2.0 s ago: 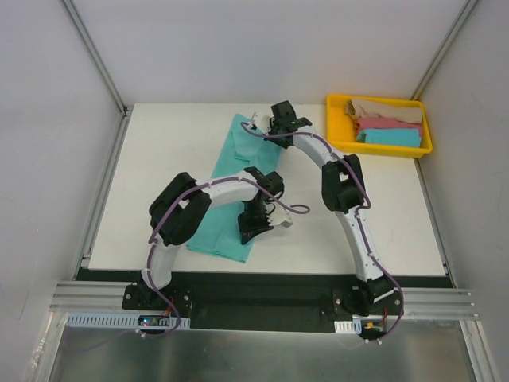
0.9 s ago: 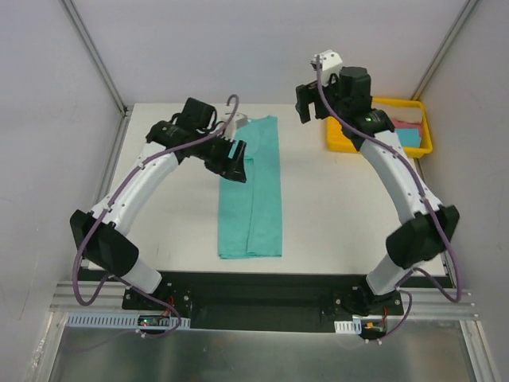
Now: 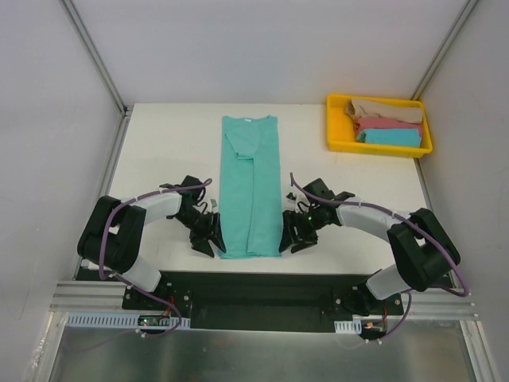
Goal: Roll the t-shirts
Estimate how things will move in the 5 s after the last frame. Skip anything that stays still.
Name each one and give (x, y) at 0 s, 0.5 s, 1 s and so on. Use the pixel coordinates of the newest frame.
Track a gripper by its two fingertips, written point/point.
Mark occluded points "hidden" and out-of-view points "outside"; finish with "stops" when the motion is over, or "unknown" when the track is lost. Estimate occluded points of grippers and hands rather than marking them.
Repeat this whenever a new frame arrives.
teal t-shirt: (251, 188) (251, 188) (251, 188) (250, 185) (250, 183) (251, 178) (250, 173) (249, 169) stops
robot's left gripper: (214, 254)/(225, 250) (217, 256)/(226, 252) (222, 254)/(224, 253) (225, 246)/(226, 245) (225, 241)/(226, 240) (223, 237)/(224, 236) (222, 224)/(223, 224) (220, 213)/(221, 212) (213, 207)/(218, 204) (209, 190)/(211, 190) (216, 206)/(217, 206)
robot's right gripper: (279, 250)/(291, 251) (276, 252)/(286, 254) (277, 252)/(280, 253) (276, 248)/(277, 248) (278, 242)/(278, 242) (280, 241)/(281, 241) (277, 224)/(278, 224) (274, 214)/(274, 214) (271, 209)/(274, 208) (275, 203)/(280, 200) (265, 217)/(266, 216)

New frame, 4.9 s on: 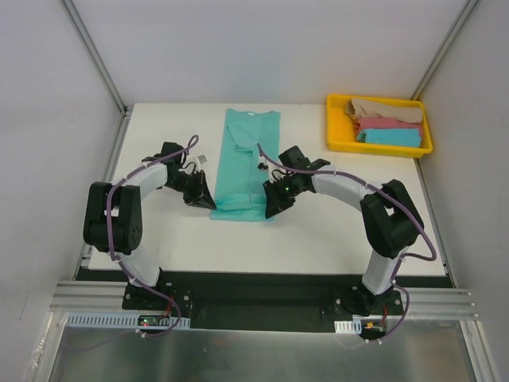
robot's left gripper: (215, 207)/(216, 206) (220, 194)/(221, 193) (240, 202)/(242, 209) (233, 214)/(232, 225) (231, 214)/(230, 215) (240, 214)/(240, 215) (246, 208)/(246, 208) (246, 205)/(246, 206) (223, 199)/(228, 204) (220, 199)/(227, 218) (224, 191)/(231, 211)
robot's right gripper: (266, 217)/(267, 216) (261, 202)/(261, 201) (265, 189)/(268, 189) (288, 162)/(297, 160) (305, 158)/(316, 150) (310, 176)/(319, 162) (290, 226)/(291, 206) (273, 214)/(274, 197) (268, 204)/(268, 202) (272, 203)/(272, 201) (273, 204)/(273, 203)

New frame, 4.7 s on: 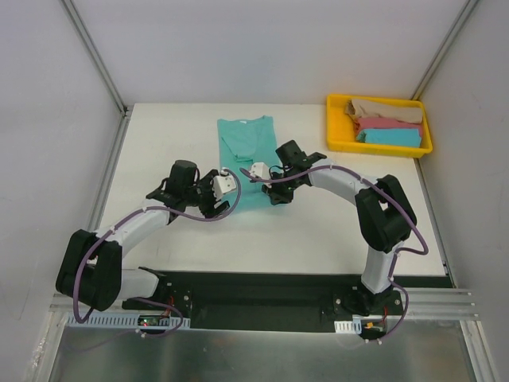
teal t-shirt: (249, 165) (249, 165) (253, 173) (258, 186) (259, 190) (257, 187) stops
robot's left gripper: (220, 190)/(227, 210) (231, 199)/(235, 218) (236, 212)/(237, 213) (237, 230)/(237, 231) (237, 224)/(238, 225) (220, 206)/(225, 217) (231, 217)/(229, 239) (239, 220)/(235, 239) (240, 224)/(239, 230) (243, 215)/(243, 219) (245, 219)/(245, 222)
robot's right gripper: (272, 204)/(272, 202) (273, 206)/(273, 204) (277, 214)/(277, 213) (285, 231)/(285, 230) (283, 224)/(283, 224) (278, 220)/(278, 220) (277, 221)/(277, 221) (277, 221)/(278, 221) (278, 214)/(280, 213) (306, 200)/(311, 181) (285, 221)/(285, 202)

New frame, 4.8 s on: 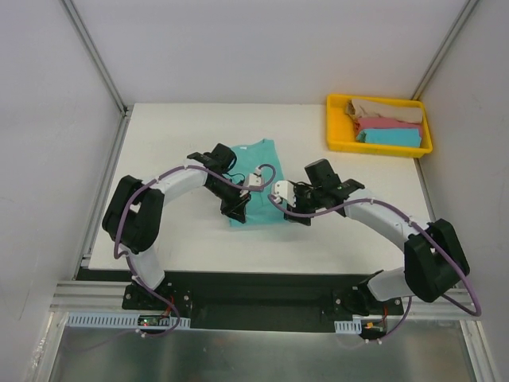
teal t-shirt: (257, 185) (256, 184) (256, 186) (258, 191) (260, 197) (260, 193) stops
robot's left gripper: (246, 218)/(246, 221) (245, 215)/(245, 218) (242, 213)/(242, 215) (239, 219)/(240, 220) (241, 215)/(242, 215) (226, 200)/(230, 209) (235, 207)/(234, 226) (242, 207)/(239, 226) (238, 211)/(235, 228) (239, 216)/(239, 218) (241, 214)/(240, 216)
robot's right gripper: (289, 220)/(290, 201) (282, 225)/(280, 206) (274, 214)/(273, 210) (280, 229)/(280, 227) (280, 223)/(280, 222) (278, 218)/(278, 218) (277, 218)/(277, 218) (277, 218)/(277, 218) (277, 218)/(277, 218) (287, 197)/(293, 190) (301, 165)/(317, 151)

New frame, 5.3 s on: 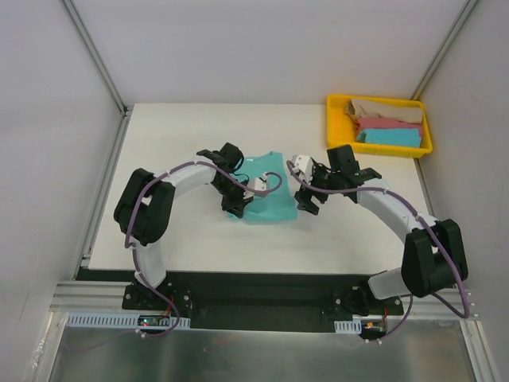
teal t-shirt: (262, 189) (259, 186) (259, 190) (260, 197) (263, 210) (264, 210) (262, 208) (262, 207) (262, 206) (265, 205) (264, 202)
robot's left gripper: (242, 214)/(242, 216) (246, 210)/(246, 211) (246, 209)/(246, 211) (240, 219)/(240, 220) (239, 226)/(239, 227) (239, 223)/(239, 223) (219, 214)/(222, 218) (233, 224)/(230, 242) (238, 218)/(234, 236) (238, 219)/(237, 222) (241, 223)/(241, 224)
robot's right gripper: (298, 206)/(305, 183) (285, 219)/(283, 192) (281, 218)/(279, 200) (280, 210)/(279, 208) (284, 231)/(283, 229) (282, 226)/(282, 224) (278, 223)/(278, 223) (277, 223)/(278, 223) (277, 223)/(278, 223) (276, 222)/(278, 222) (331, 175)/(343, 161)

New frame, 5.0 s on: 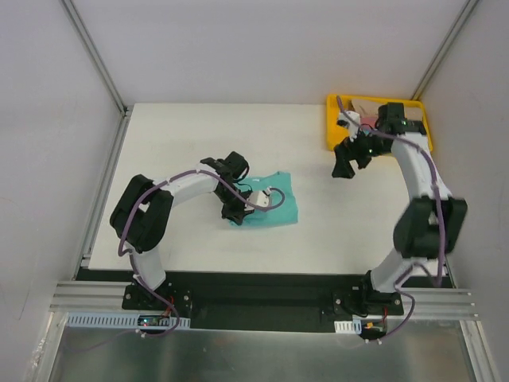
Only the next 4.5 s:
teal t-shirt: (264, 201) (262, 203) (260, 204) (261, 208) (262, 217) (265, 228) (265, 229) (265, 216) stops
robot's left gripper: (241, 222)/(241, 223) (243, 222)/(243, 223) (242, 224)/(241, 224) (240, 221)/(240, 222) (237, 222)/(237, 223) (237, 231)/(237, 231) (237, 233)/(237, 233) (219, 205)/(222, 212) (237, 215)/(235, 233) (244, 219)/(241, 236)
robot's right gripper: (332, 175)/(345, 160) (296, 227)/(298, 200) (287, 226)/(283, 199) (282, 227)/(277, 207) (282, 215)/(281, 213) (287, 235)/(286, 234) (286, 234)/(285, 233) (283, 226)/(283, 226) stops

